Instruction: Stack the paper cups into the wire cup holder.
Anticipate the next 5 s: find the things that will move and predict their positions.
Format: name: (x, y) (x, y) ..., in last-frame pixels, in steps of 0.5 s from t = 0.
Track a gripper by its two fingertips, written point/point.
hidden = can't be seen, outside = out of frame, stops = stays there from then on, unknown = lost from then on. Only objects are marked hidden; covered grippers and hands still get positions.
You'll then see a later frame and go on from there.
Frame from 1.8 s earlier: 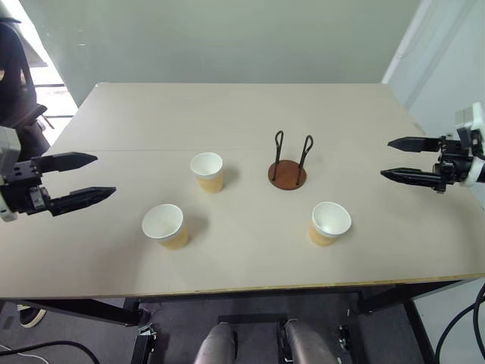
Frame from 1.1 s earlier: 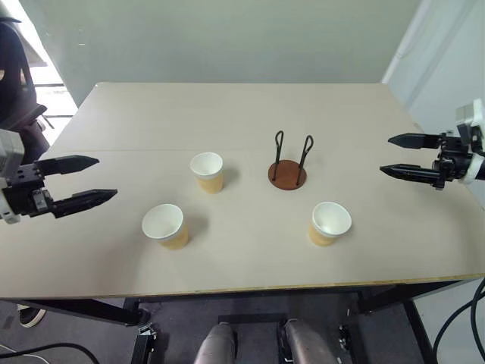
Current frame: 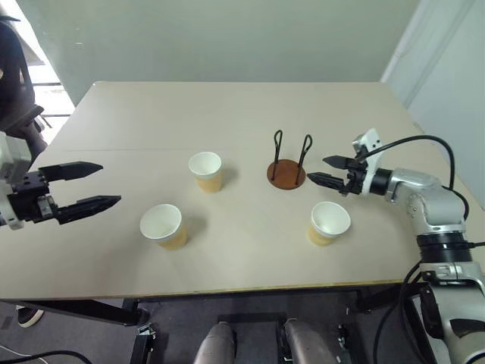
wire cup holder with wooden base: (289, 165) (289, 165) (289, 165) (269, 188) (255, 216) (248, 231) (247, 234) stops
yellow paper cup: (329, 224) (329, 224) (329, 224) (329, 224) (329, 224) (329, 224) (329, 224) (329, 224) (329, 224) (329, 224) (324, 199)
left gripper: (104, 167)/(121, 197) (100, 165)/(120, 197) (99, 168)/(119, 199) (99, 167)/(118, 198) (106, 163)/(124, 195) (113, 159)/(129, 191) (116, 154)/(131, 186) (119, 149)/(133, 180) (138, 145)/(150, 177) (142, 170)/(146, 206) (142, 179)/(142, 217)
right gripper: (322, 159)/(306, 175) (307, 153)/(290, 168) (298, 155)/(288, 163) (277, 179)/(272, 183) (261, 207)/(259, 211) (253, 224)/(251, 228) (266, 210)/(263, 228) (290, 182)/(286, 223) (324, 210)/(324, 252) (323, 217)/(325, 256) (324, 194)/(320, 227)

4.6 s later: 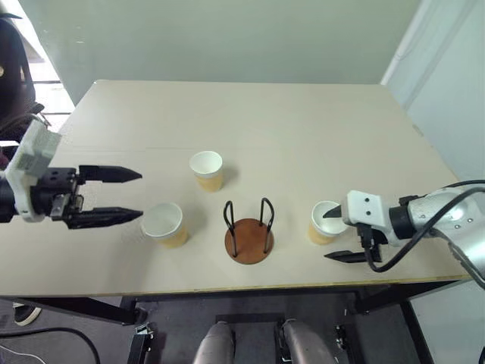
yellow paper cup: (329, 224) (322, 192) (315, 161) (286, 142) (267, 171) (248, 200) (244, 220) (245, 227) stops
yellow paper cup: (165, 227) (163, 227) (162, 227) (160, 227) (159, 227) (157, 227) stops
left gripper: (142, 176)/(144, 213) (142, 179)/(142, 218) (141, 183)/(140, 223) (142, 184)/(141, 225) (143, 185)/(143, 226) (145, 186)/(145, 227) (145, 186)/(145, 227) (141, 205)/(140, 246) (146, 219)/(142, 259) (155, 228)/(150, 266) (155, 231)/(156, 253)
right gripper: (322, 217)/(324, 256) (324, 189)/(319, 219) (327, 161)/(314, 183) (306, 142)/(289, 160) (281, 172)/(269, 189) (256, 202)/(249, 217) (244, 199)/(252, 229) (339, 153)/(348, 189) (366, 147)/(373, 184) (370, 152)/(374, 188) (371, 152)/(374, 187)

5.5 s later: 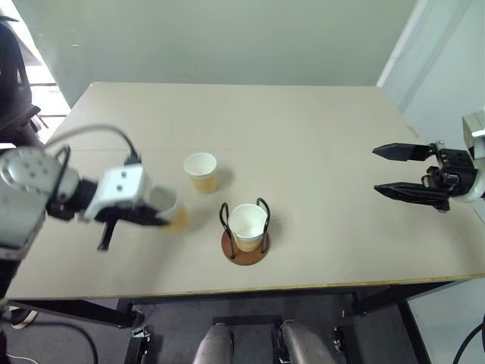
wire cup holder with wooden base: (246, 235) (249, 237) (254, 237) (254, 237) (254, 237) (254, 237) (254, 237) (257, 238) stops
yellow paper cup: (248, 227) (251, 229) (256, 230) (257, 230) (259, 230) (259, 230) (256, 230) (259, 231) stops
yellow paper cup: (165, 209) (230, 143) (243, 182) (246, 197) (253, 202) (257, 207) (256, 220) (259, 225) stops
yellow paper cup: (202, 172) (205, 174) (210, 173) (210, 173) hidden hidden (208, 174) (211, 174) (211, 174) (222, 180) (249, 192)
left gripper: (163, 213)/(171, 223) (219, 147)/(230, 165) (236, 187)/(239, 202) (238, 202)/(241, 217) (244, 207)/(246, 221) (249, 204)/(247, 220) (246, 171)/(229, 203) (228, 160)/(215, 192) (213, 171)/(210, 192) (219, 186)/(220, 195) (242, 198)/(242, 209)
right gripper: (372, 152)/(374, 187) (378, 152)/(377, 187) (403, 157)/(400, 198) (410, 162)/(405, 203) (414, 162)/(406, 203) (415, 162)/(407, 203) (412, 161)/(404, 202) (401, 160)/(396, 201) (397, 162)/(394, 203) (404, 163)/(399, 204) (411, 164)/(403, 206)

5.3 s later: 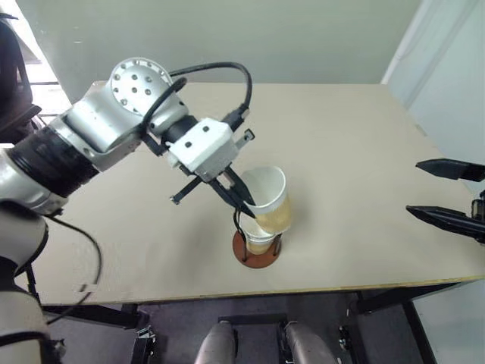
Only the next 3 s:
wire cup holder with wooden base: (258, 238) (258, 238) (257, 237) (254, 236) (253, 236) (249, 236) (246, 236)
yellow paper cup: (261, 231) (261, 231) (258, 231) (255, 230) (253, 230) (249, 231) (246, 231)
yellow paper cup: (260, 225) (260, 225) (258, 225) (255, 225) (253, 226) (248, 226) (245, 226)
yellow paper cup: (265, 199) (256, 201) (250, 202) (252, 210) (252, 220) (248, 221) (245, 221)
left gripper: (255, 206)/(255, 218) (247, 208)/(247, 219) (241, 209)/(241, 219) (249, 207)/(235, 224) (252, 177)/(225, 213) (191, 148)/(184, 187) (118, 157)/(130, 188)
right gripper: (415, 165)/(405, 207) (416, 166)/(407, 209) (414, 167)/(406, 211) (415, 165)/(408, 210) (415, 164)/(407, 208) (406, 159)/(401, 200) (398, 152)/(396, 190)

